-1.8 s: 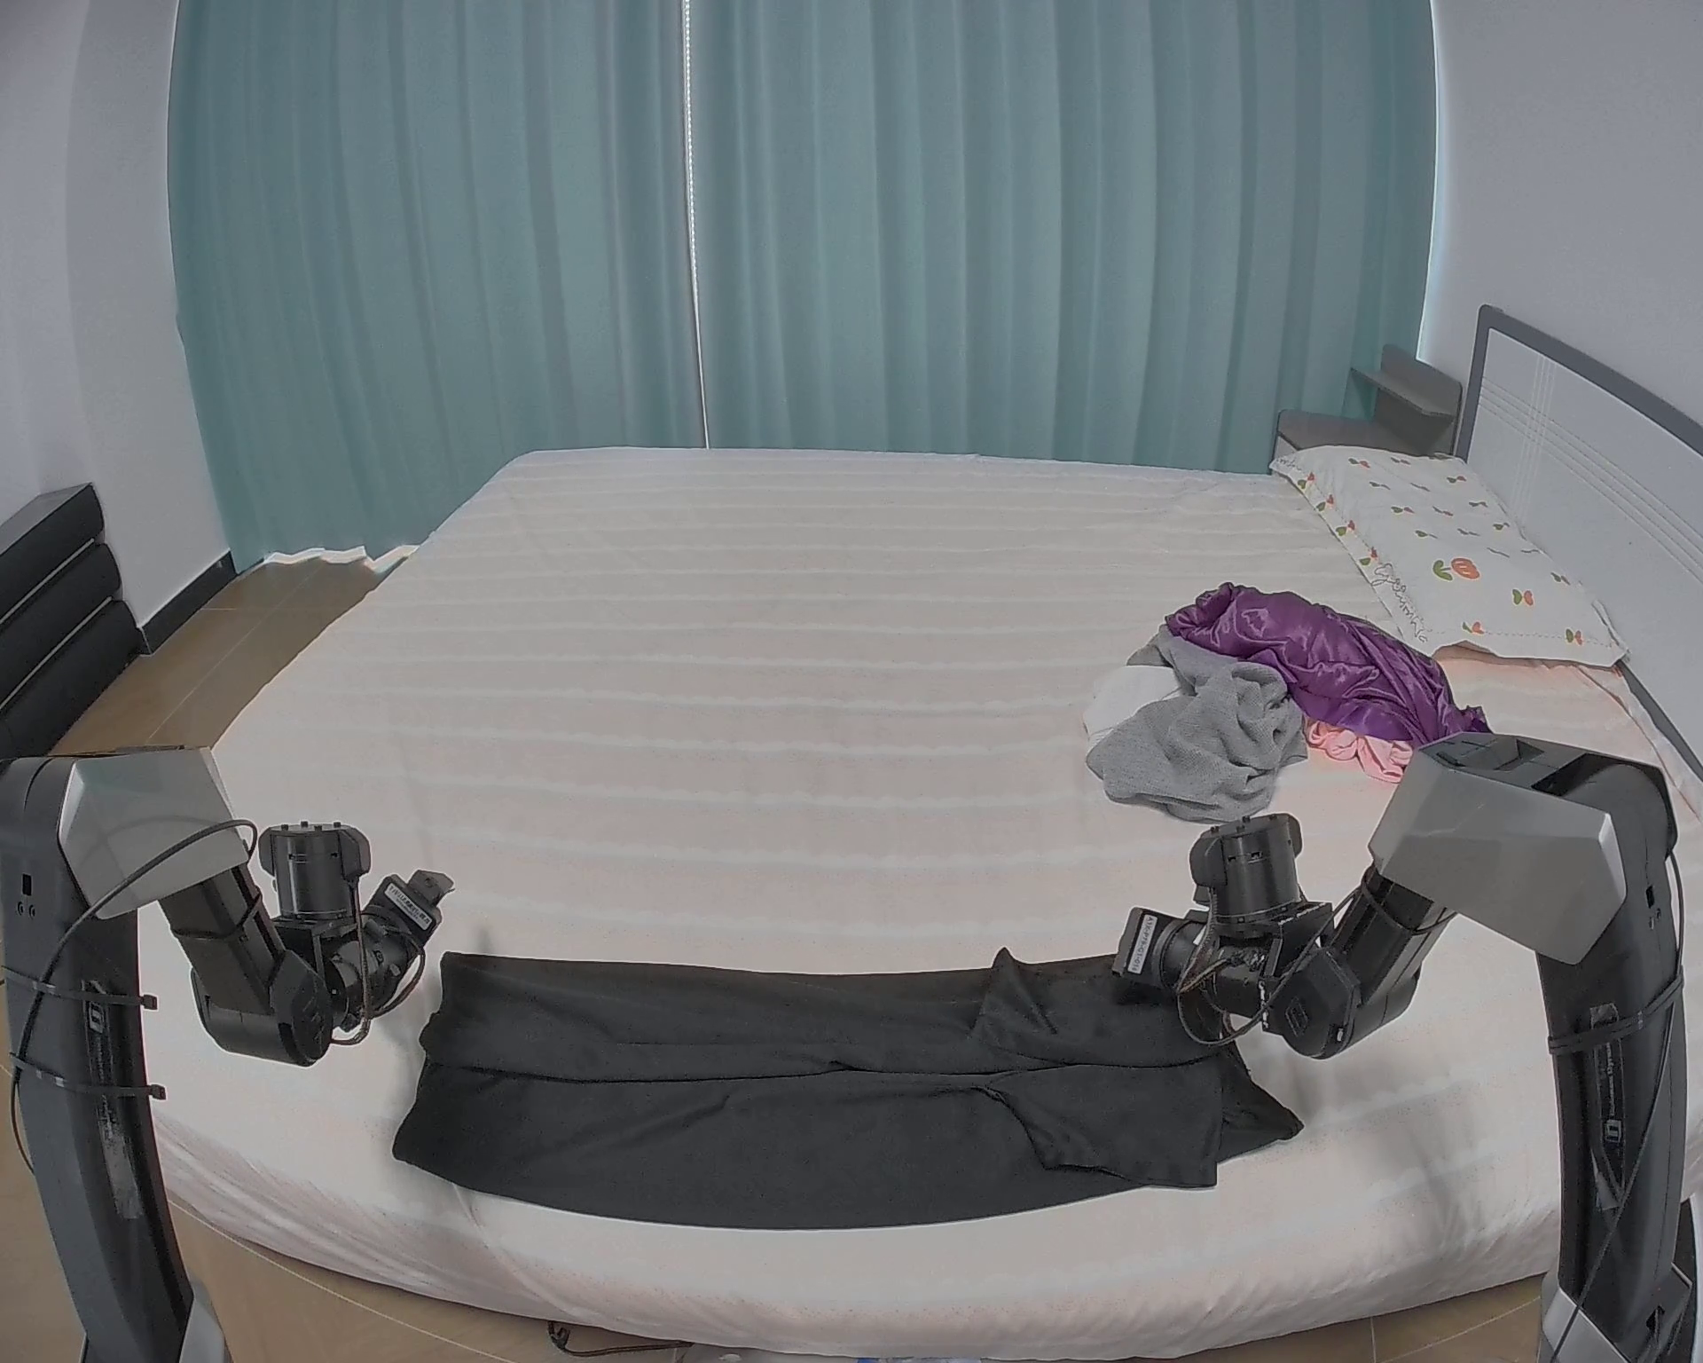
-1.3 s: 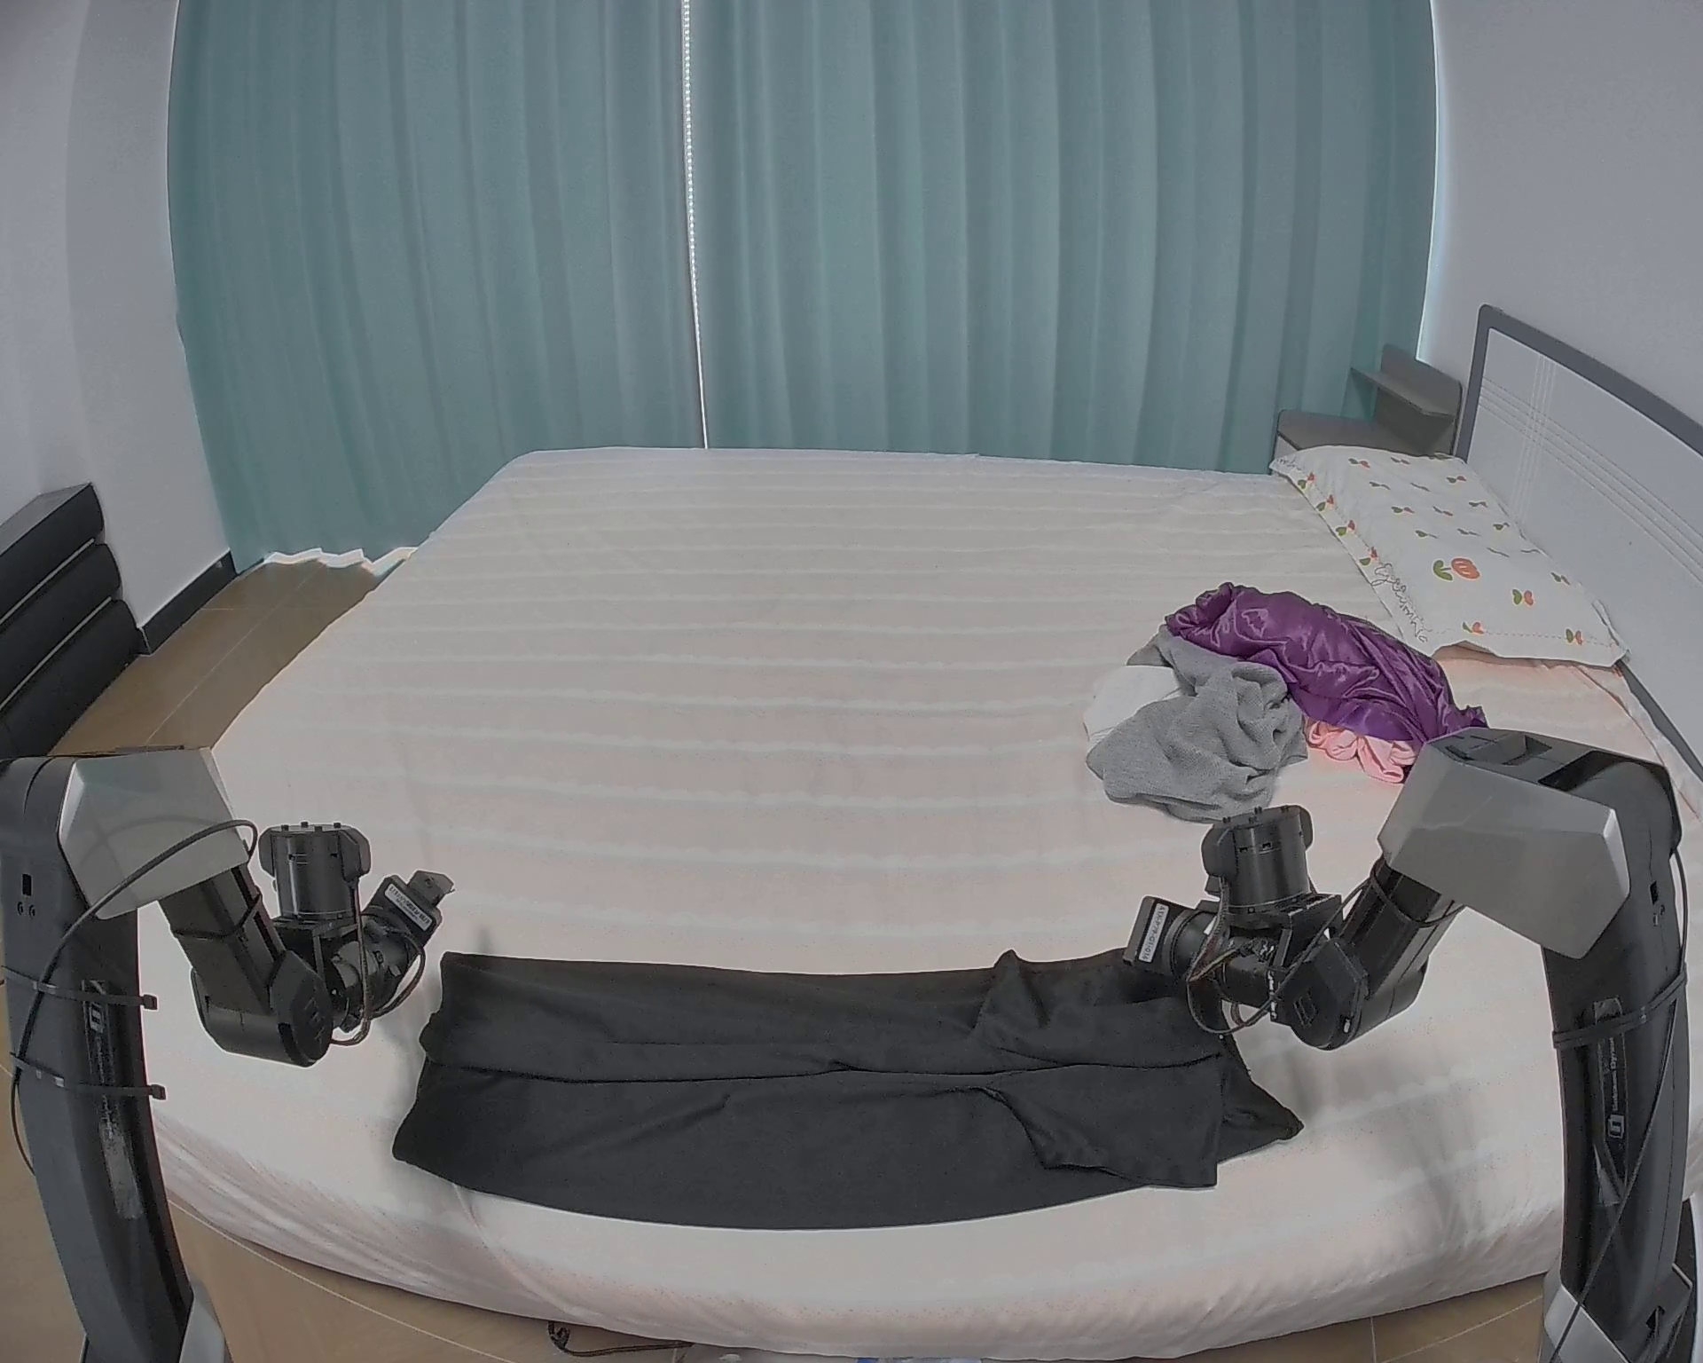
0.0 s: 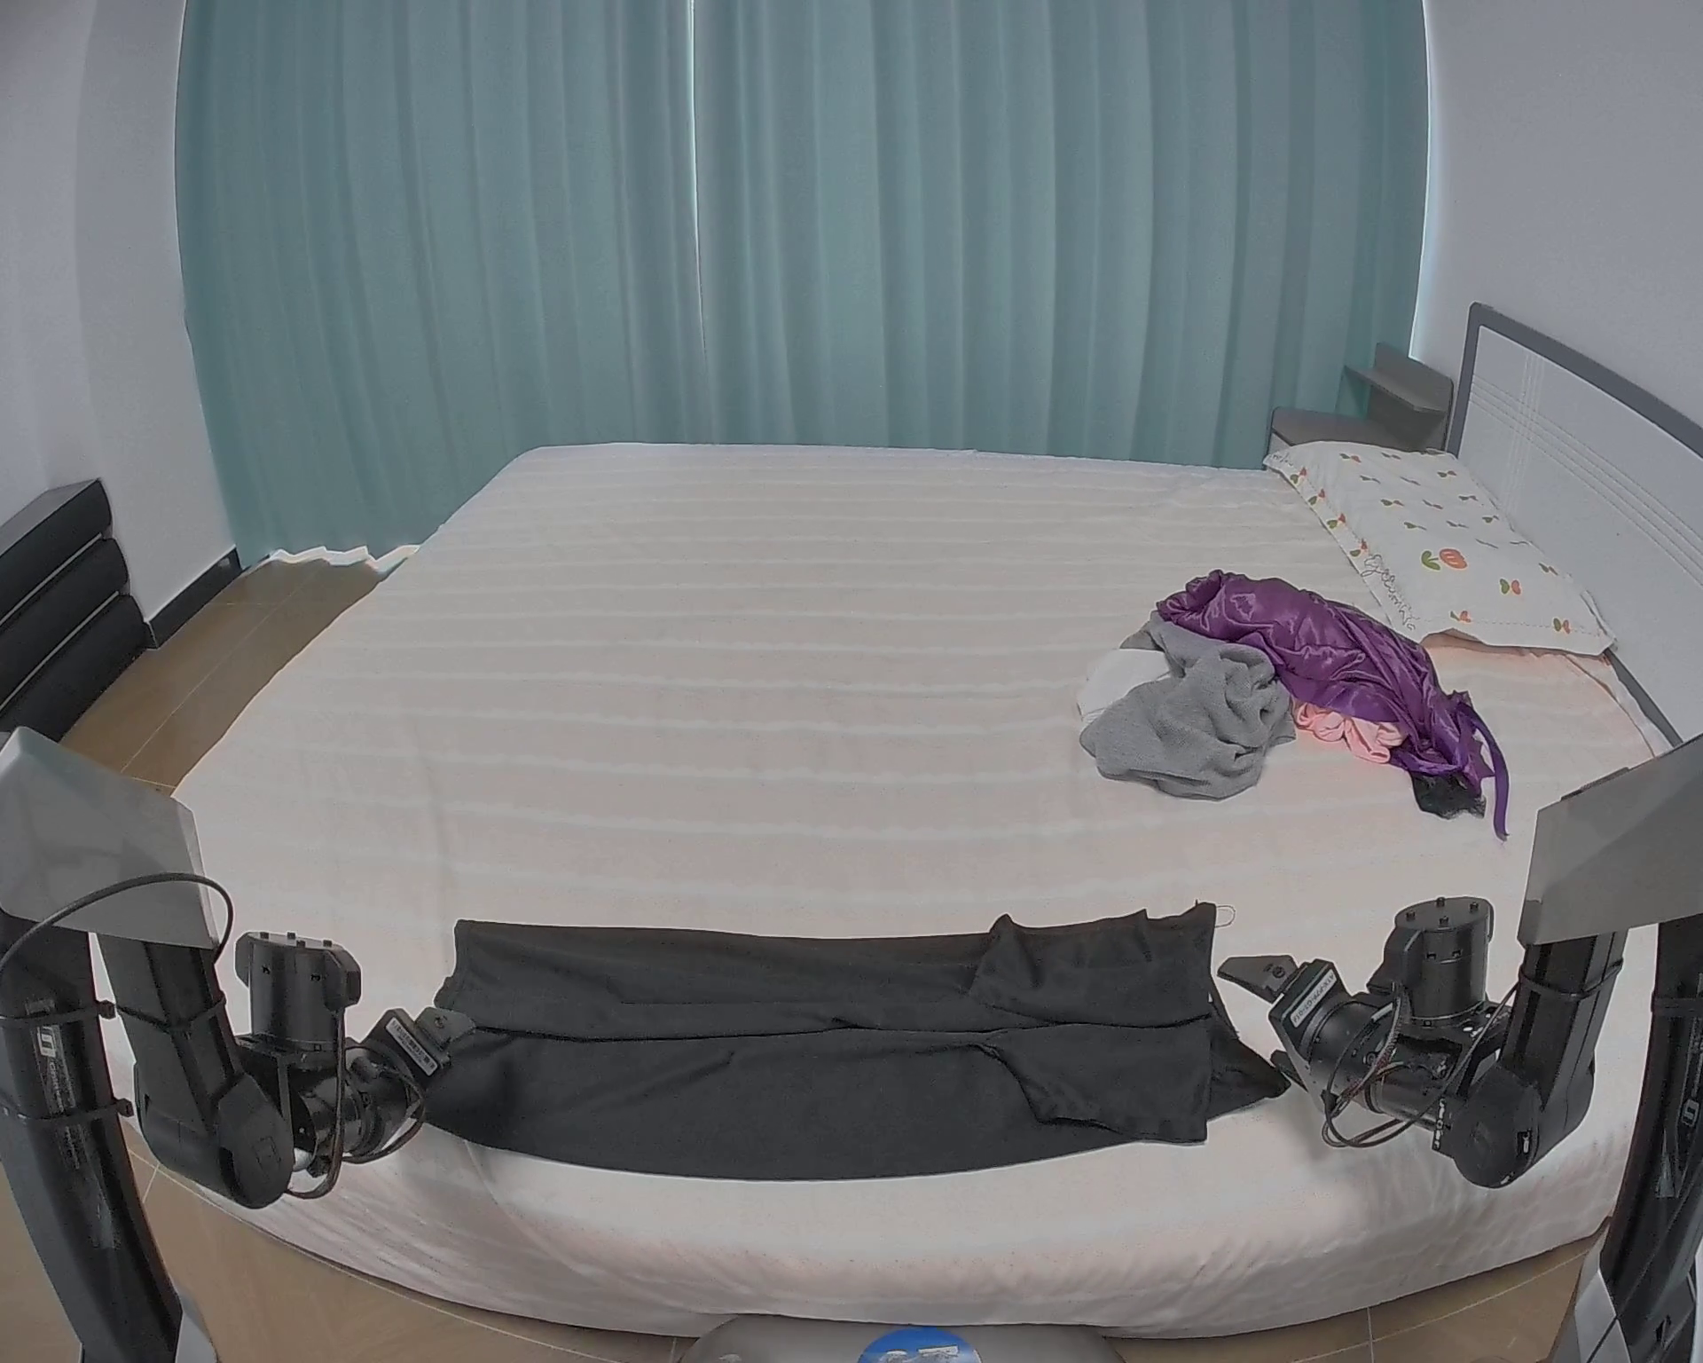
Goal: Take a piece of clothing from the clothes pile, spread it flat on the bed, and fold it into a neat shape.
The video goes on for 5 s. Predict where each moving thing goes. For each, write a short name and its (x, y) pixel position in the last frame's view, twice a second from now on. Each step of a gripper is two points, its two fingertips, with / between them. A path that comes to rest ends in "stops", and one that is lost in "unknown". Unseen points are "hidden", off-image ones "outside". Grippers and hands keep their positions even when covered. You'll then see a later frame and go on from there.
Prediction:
black garment: (838, 1046) (838, 1035) (838, 1030) (838, 1030) (838, 1030) (838, 1030) (838, 1030) (838, 1030) (835, 1070) (835, 1089) (835, 1089)
robot's left gripper: (397, 1101)/(464, 1022) (397, 1120)/(472, 1054) (402, 1112)/(407, 1109) (394, 1109)/(401, 1105) (391, 1109)/(470, 1046) (414, 1081)/(418, 1078) (405, 1090)/(411, 1084) (368, 1077)/(438, 1004) (375, 1068)/(442, 995) (411, 1025)/(490, 972) (427, 1033)/(517, 1002)
robot's right gripper: (1227, 970)/(1277, 1054) (1221, 997)/(1268, 1080) (1218, 1019)/(1267, 1099) (1215, 1024)/(1265, 1104) (1213, 1028)/(1265, 1106) (1212, 1030)/(1264, 1108) (1210, 1032)/(1262, 1110) (1226, 1011)/(1273, 1092) (1274, 963)/(1311, 1050) (1265, 977)/(1304, 1062) (1258, 987)/(1300, 1070)

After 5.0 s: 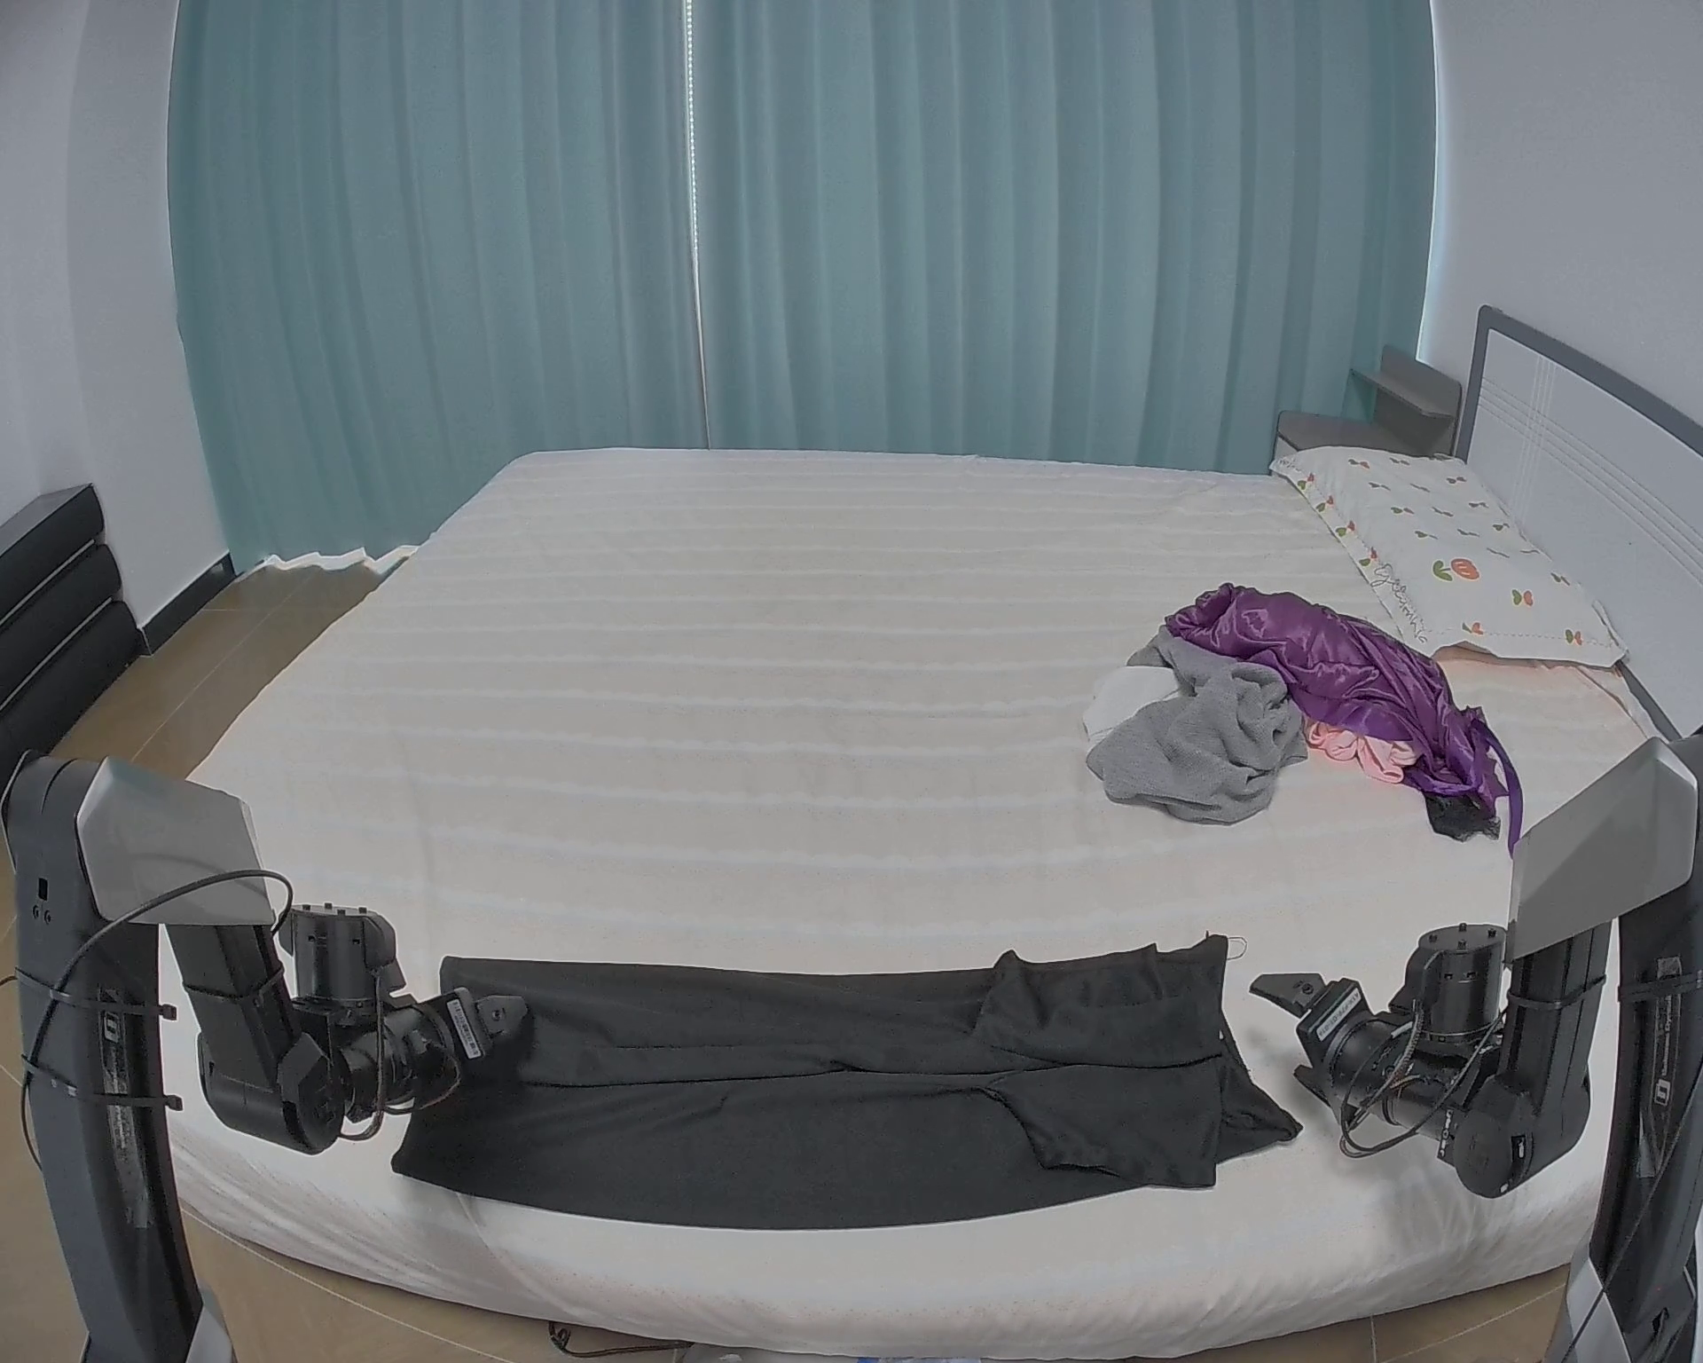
black garment: (835, 1089) (833, 1089) (832, 1076) (831, 1061) (829, 1049) (815, 1049) (807, 1060) (804, 1062) (803, 1056) (801, 1029) (797, 1024)
robot's left gripper: (427, 1033)/(517, 1002) (459, 1064)/(495, 1053) (472, 1043)/(479, 1041) (473, 1028)/(480, 1025) (476, 1000)/(483, 995) (481, 988)/(489, 984) (476, 982)/(483, 978) (457, 979)/(464, 975) (457, 980)/(464, 975) (460, 974)/(467, 970) (480, 945)/(486, 941)

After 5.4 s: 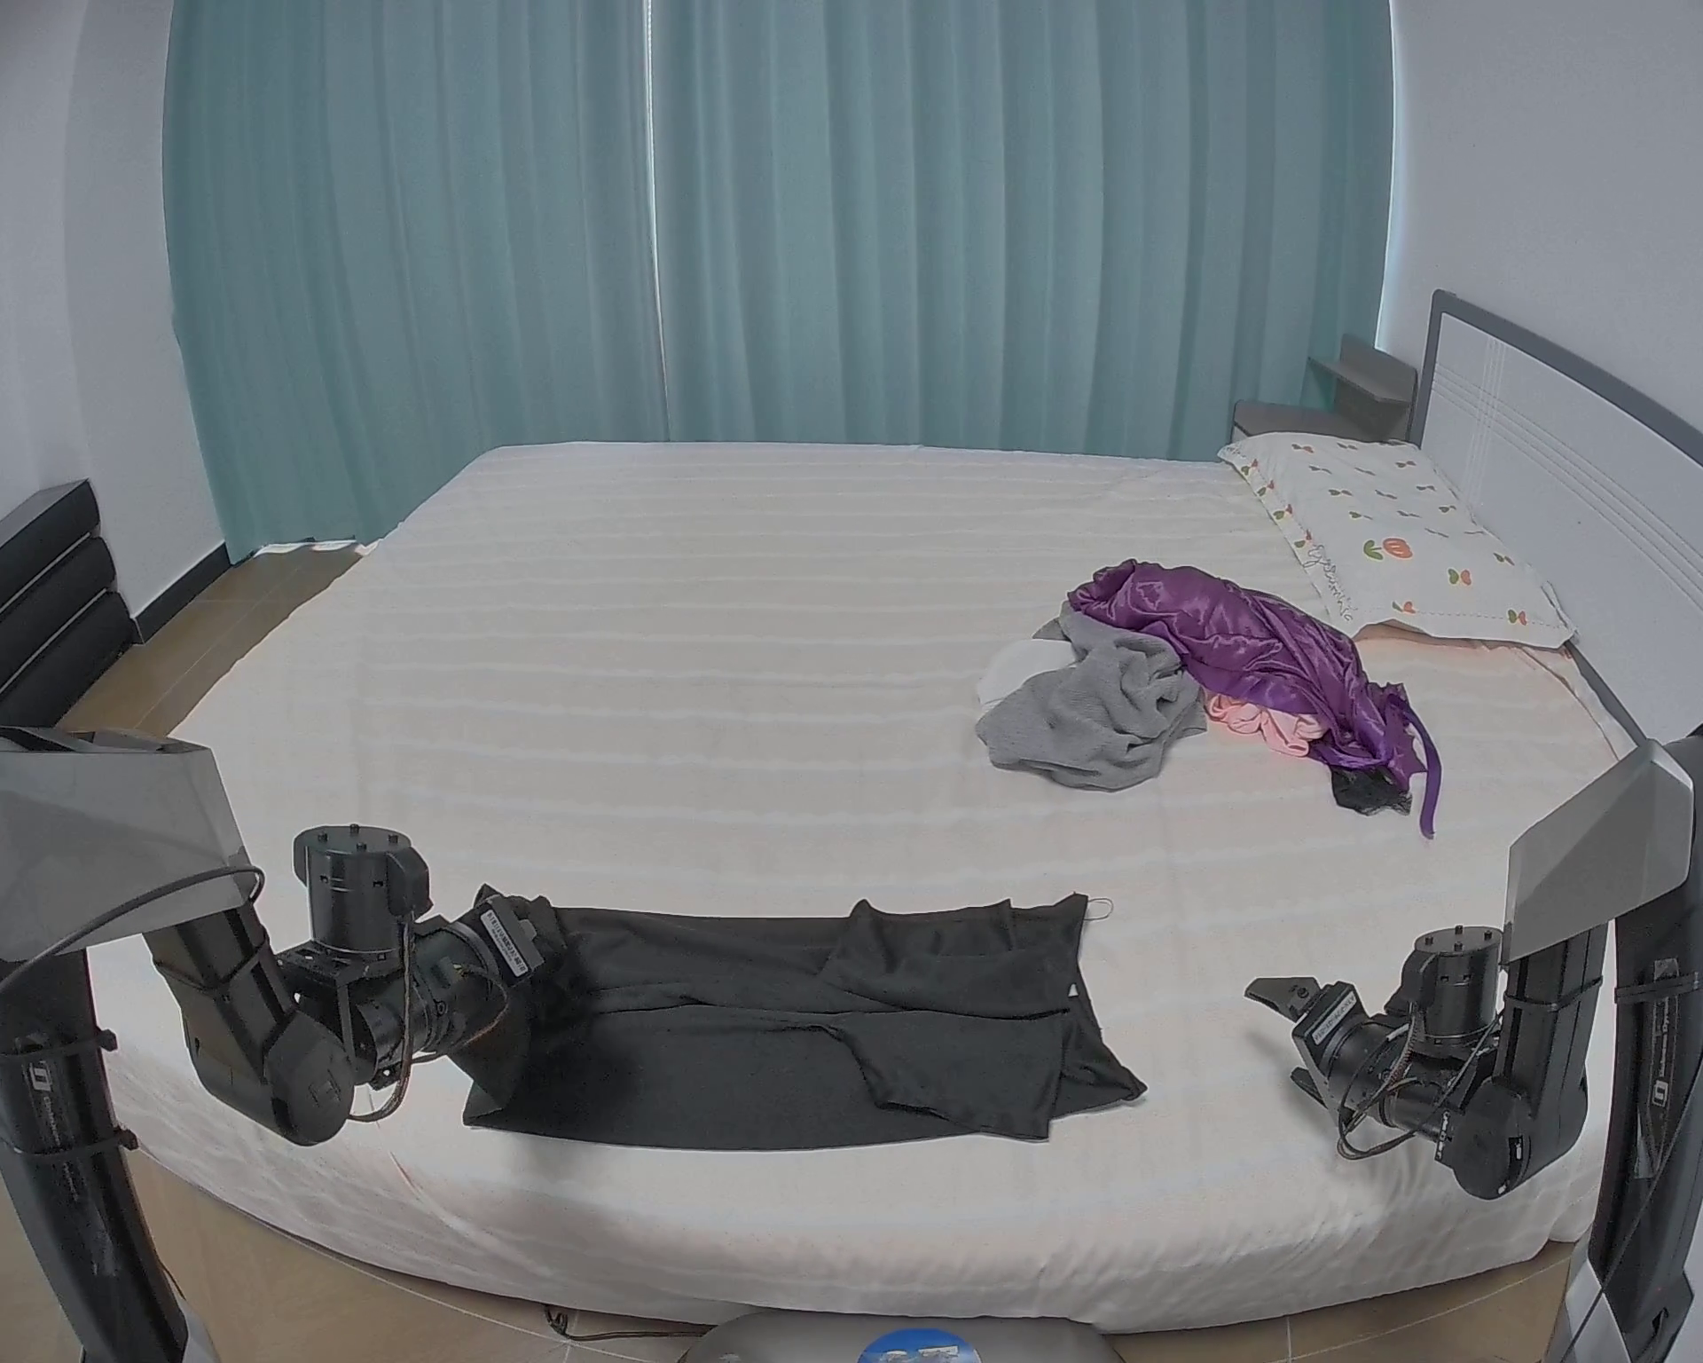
black garment: (782, 1022) (735, 1022) (692, 1030) (659, 1034) (669, 1027) (674, 1019) (676, 995) (699, 986) (781, 989) (894, 994) (1001, 998)
robot's left gripper: (519, 932)/(527, 928) (609, 898)/(619, 893) (706, 869)/(717, 865) (717, 917)/(802, 890) (641, 963)/(754, 905) (576, 1031)/(654, 933) (559, 1048)/(628, 948) (565, 1043)/(625, 939) (564, 1047)/(622, 944) stops
robot's right gripper: (1256, 990)/(1299, 1072) (1256, 990)/(1299, 1072) (1256, 991)/(1299, 1073) (1255, 995)/(1299, 1076) (1255, 996)/(1299, 1077) (1255, 997)/(1299, 1078) (1254, 998)/(1299, 1079) (1254, 995)/(1299, 1075) (1196, 1003)/(1252, 1075) (1085, 1006)/(1174, 1042) (1082, 974)/(1193, 970)

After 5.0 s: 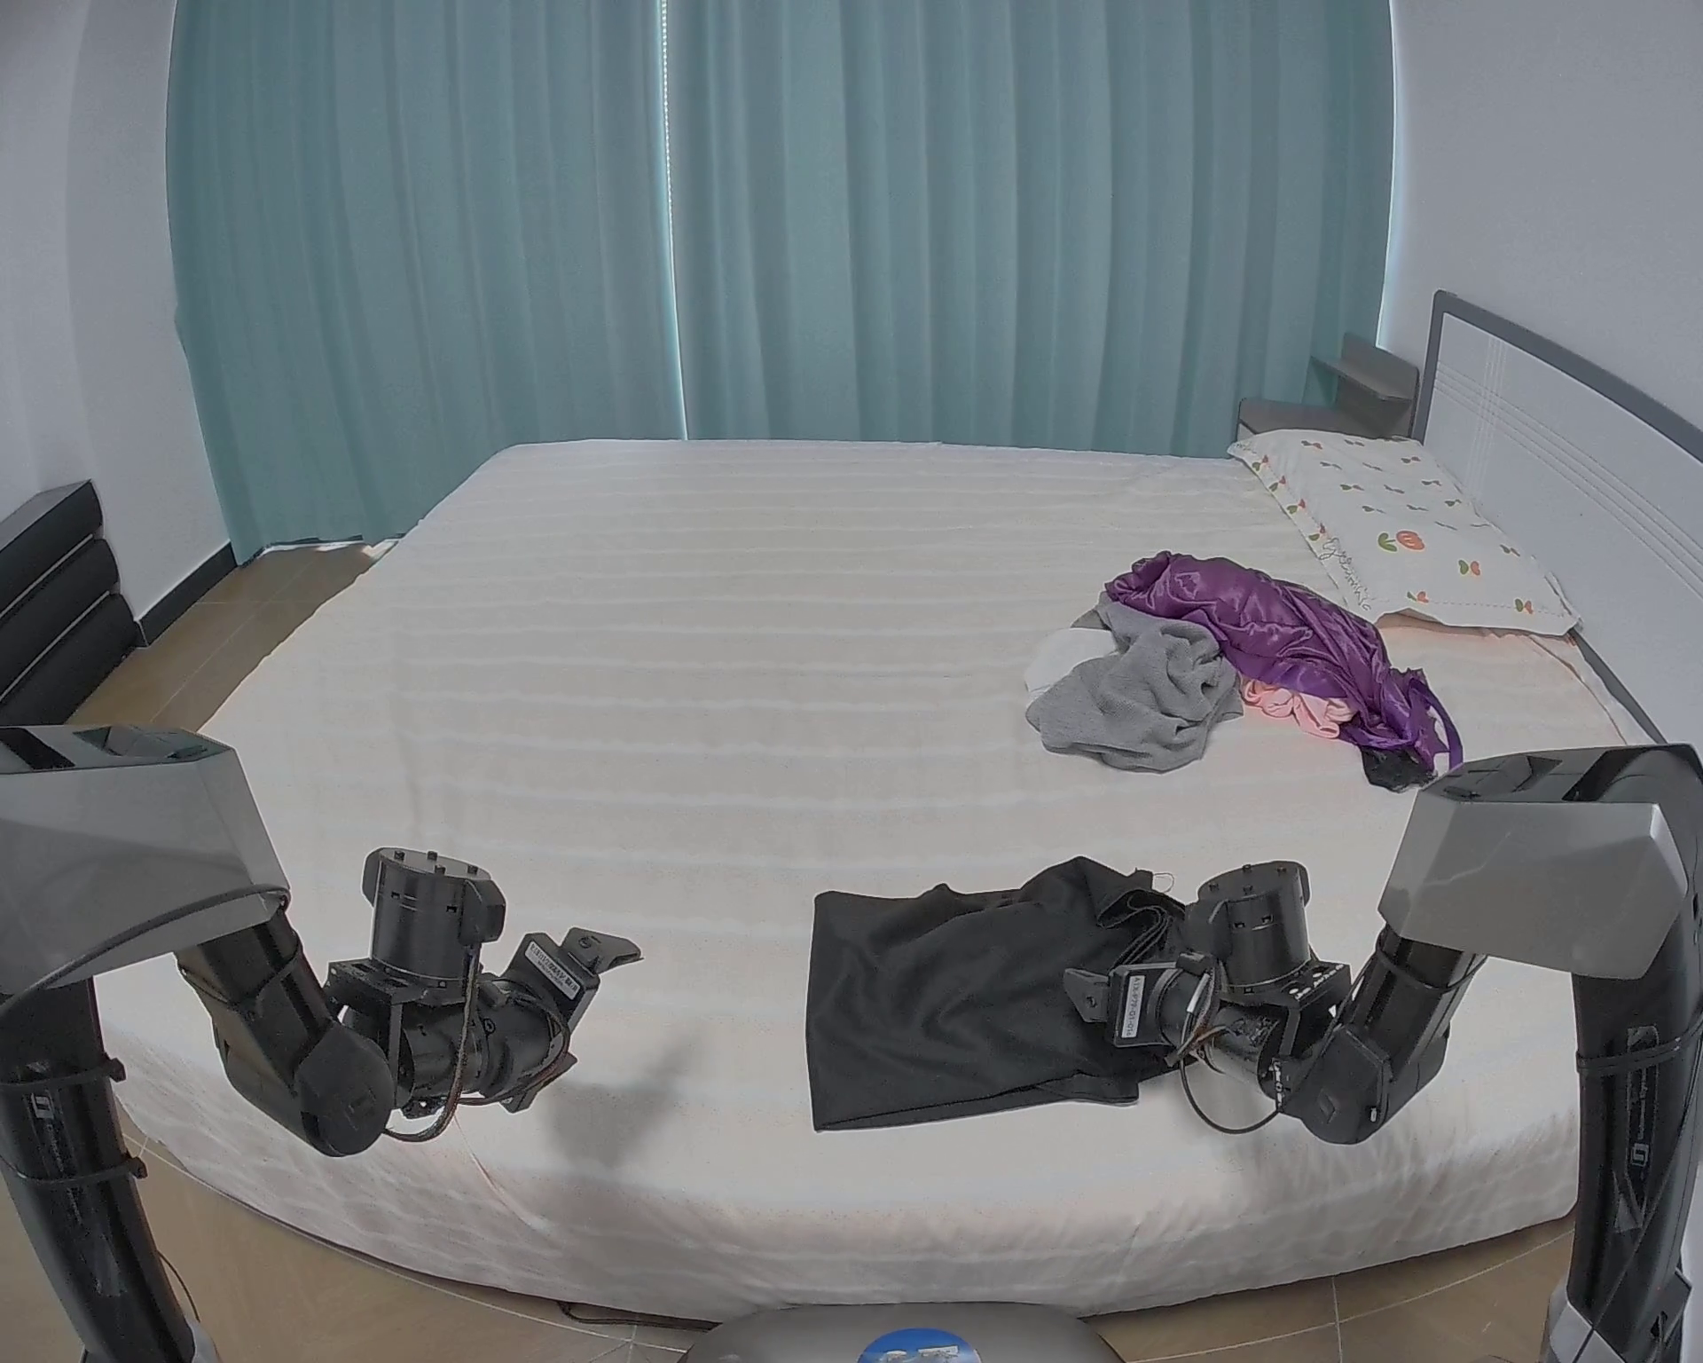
robot's right gripper: (1082, 974)/(1193, 970) (1108, 1003)/(1220, 992) (1227, 1012)/(1335, 1002) (1213, 979)/(1312, 987) (1199, 1008)/(1236, 1017) (1244, 1035)/(1250, 1036) (1171, 961)/(1256, 1002) (1061, 911)/(1140, 970) (1148, 808)/(1213, 873) (1151, 830)/(1211, 891) (1204, 860)/(1207, 863)

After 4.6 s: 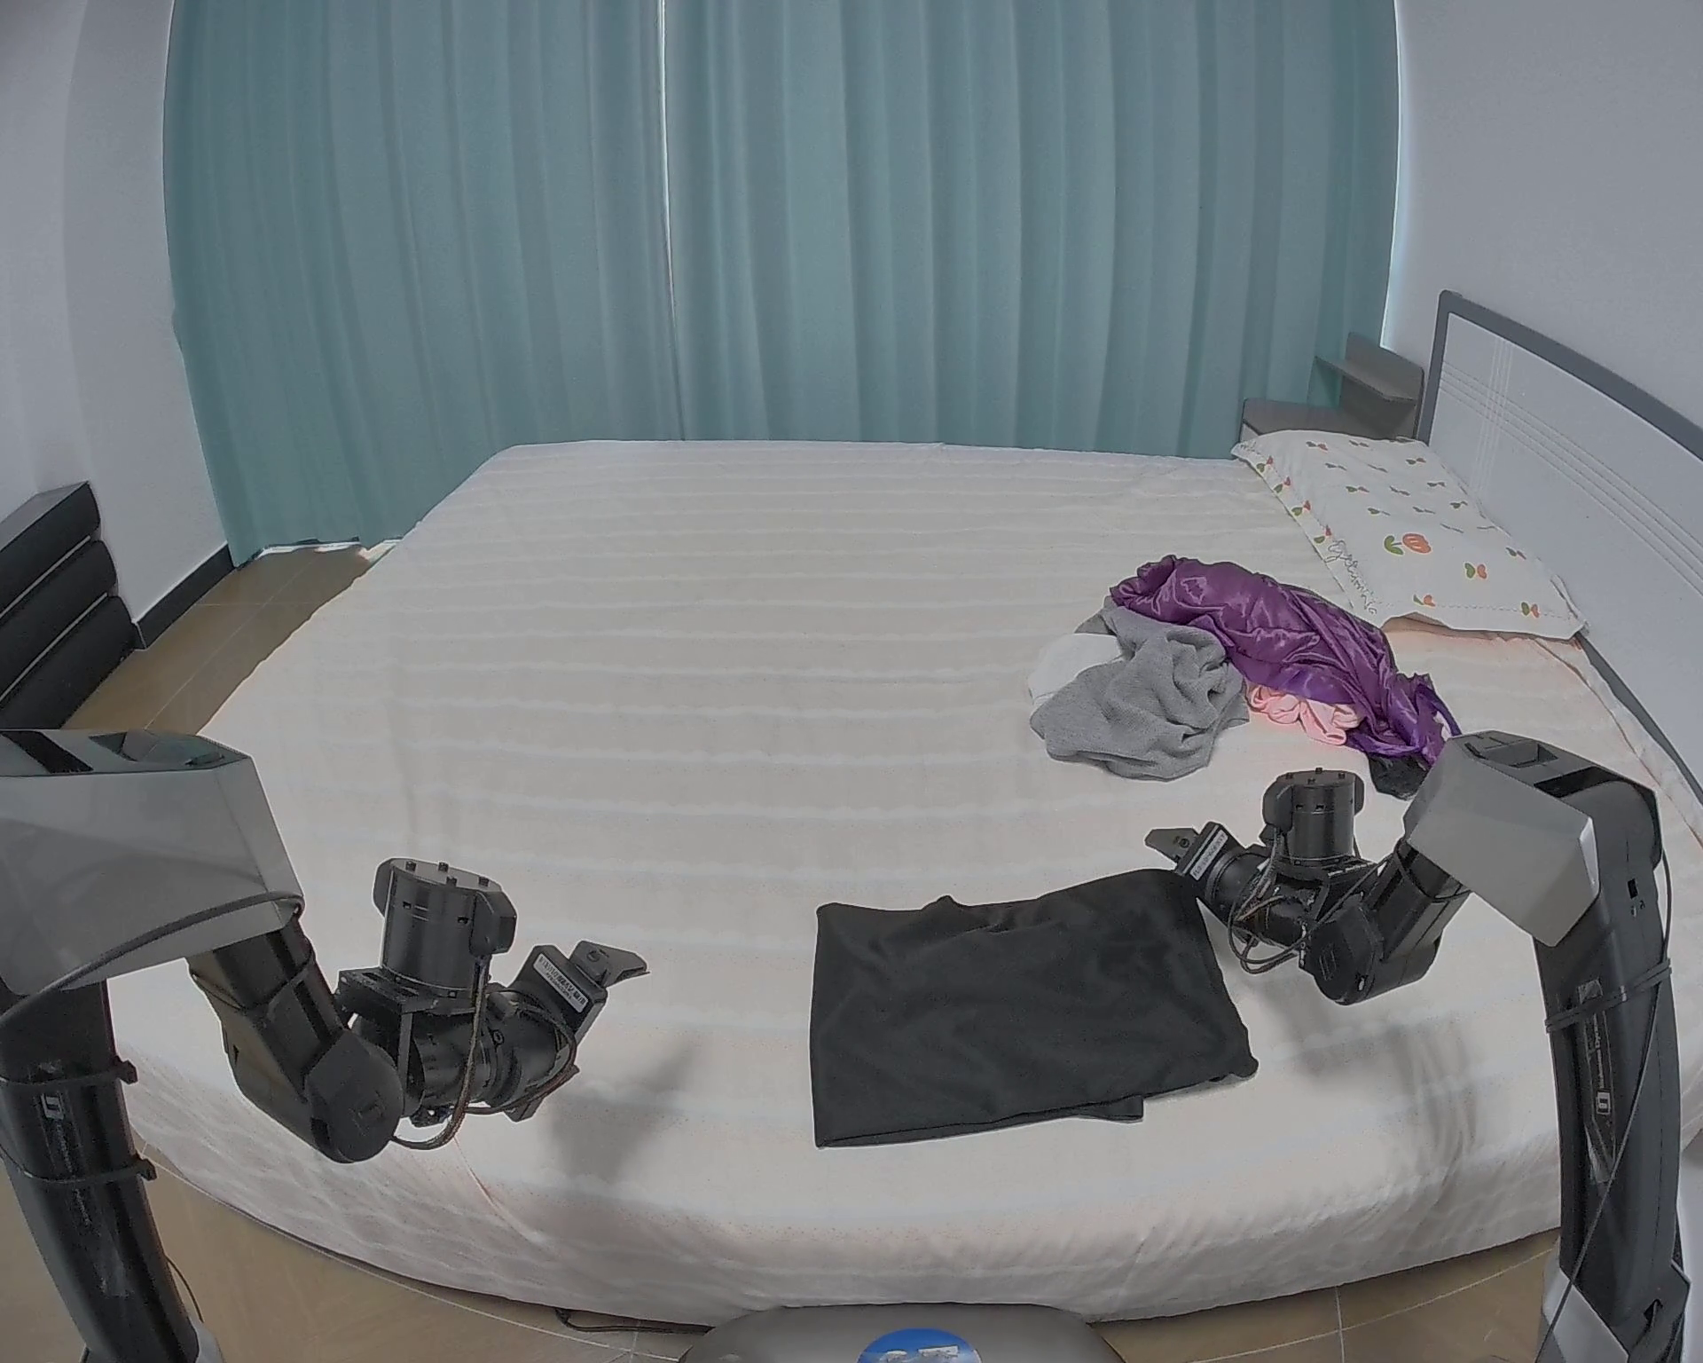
black garment: (1022, 1012) (1022, 1012) (1022, 1012) (1026, 1009) (1030, 1006) (1030, 1007) (1031, 1008) (1032, 1008) (1032, 1009) (1032, 1009) (961, 1012)
robot's right gripper: (1155, 840)/(1205, 890) (1208, 859)/(1212, 863) (1162, 835)/(1217, 904) (1190, 870)/(1193, 874) (1207, 868)/(1210, 871) (1197, 841)/(1244, 904) (1214, 980)/(1279, 1038) (1246, 1059)/(1251, 1061) (1259, 1059)/(1264, 1061) (1234, 986)/(1299, 1045) (1247, 954)/(1302, 1024)

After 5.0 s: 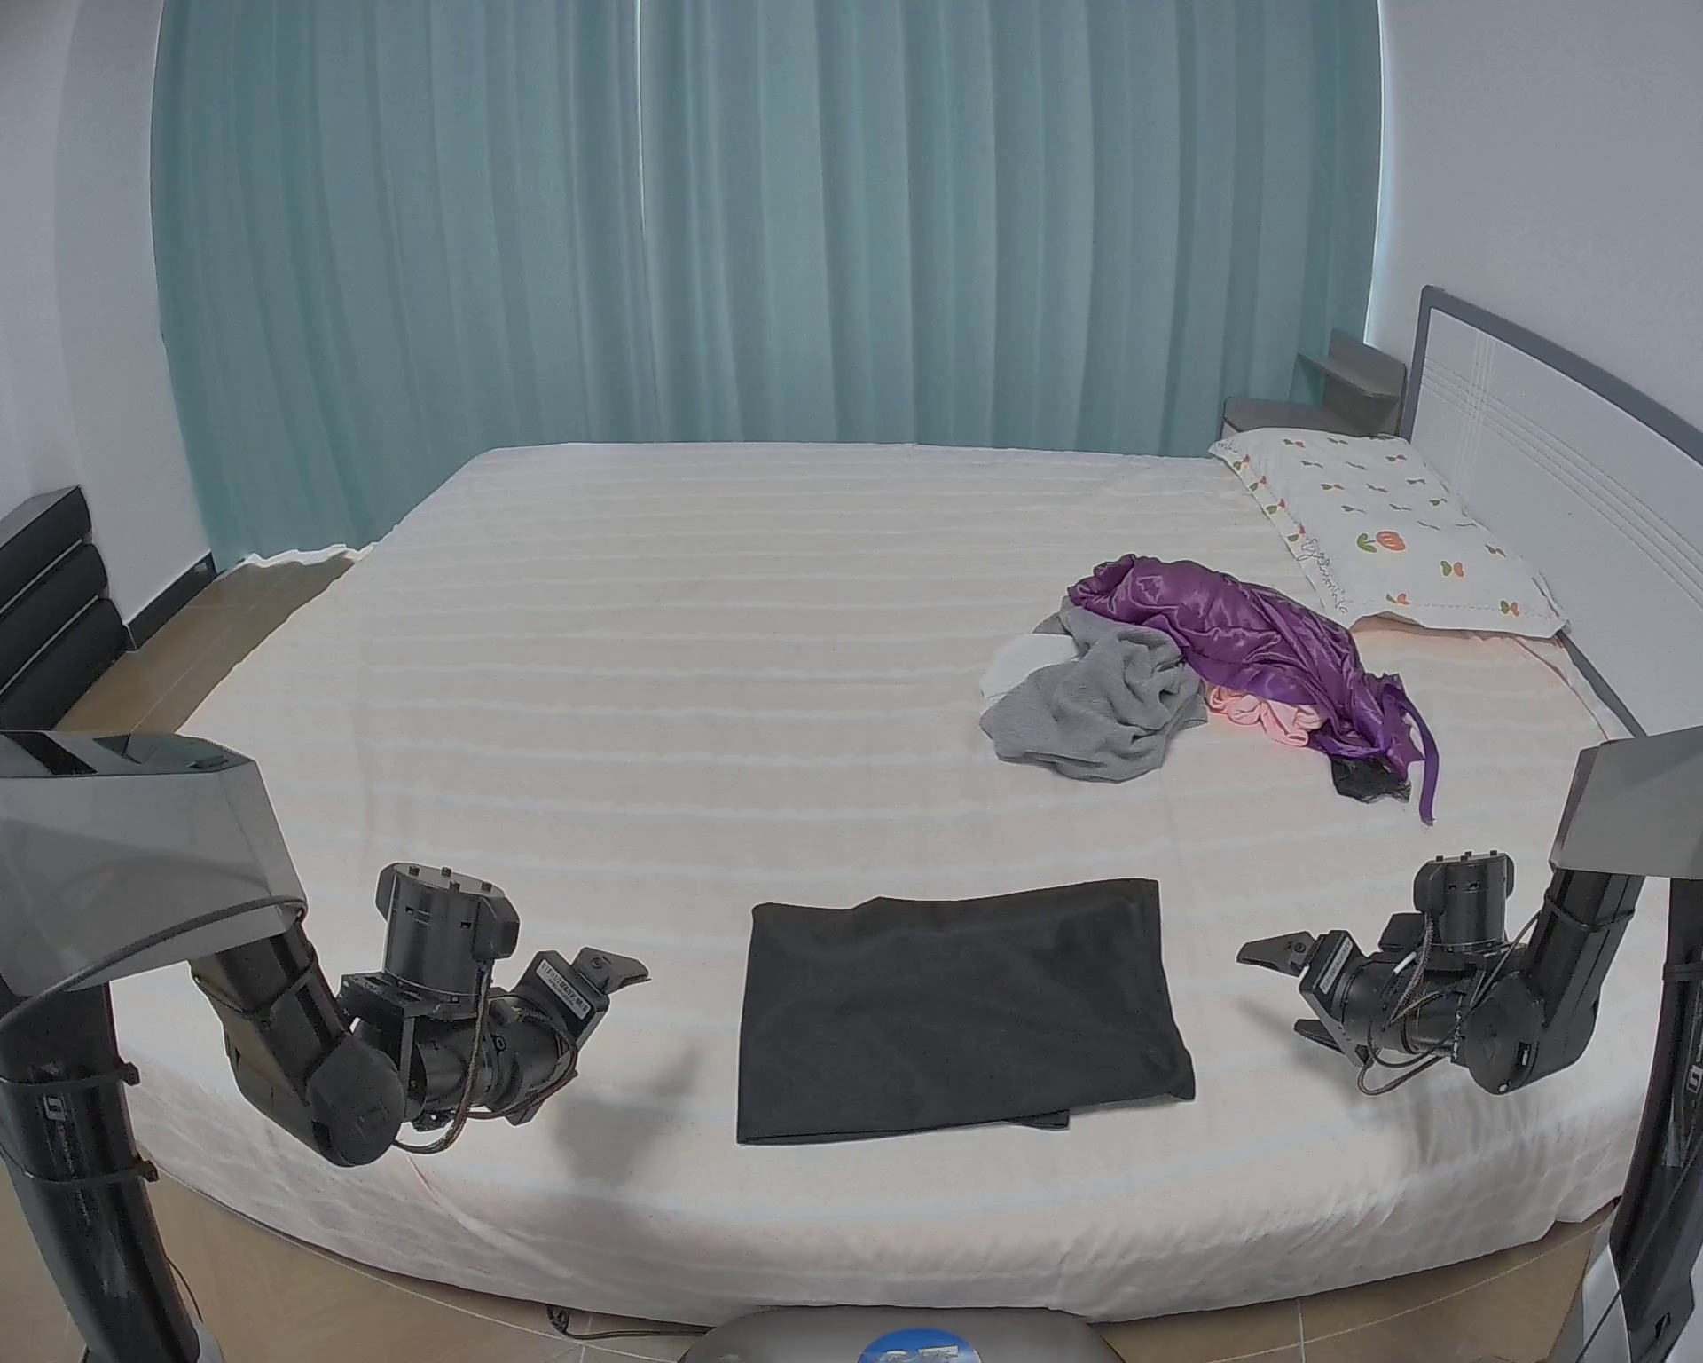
black garment: (961, 1012) (915, 1025) stops
robot's left gripper: (573, 1066)/(641, 970) (583, 1019)/(662, 936) (648, 933)/(736, 866) (677, 942)/(765, 890) (705, 905)/(710, 901) (702, 910)/(707, 907) (703, 918)/(708, 914) (703, 916)/(708, 912) (701, 915)/(711, 908) (660, 941)/(744, 873) (653, 995)/(740, 929)
robot's right gripper: (1247, 954)/(1302, 1024) (1243, 955)/(1299, 1024) (1233, 953)/(1289, 1021) (1229, 953)/(1287, 1020) (1203, 924)/(1266, 988) (1101, 855)/(1173, 915) (1072, 863)/(1131, 909) (1103, 879)/(1107, 882) (1100, 879)/(1115, 892) (1138, 839)/(1194, 914) (1236, 864)/(1271, 955)

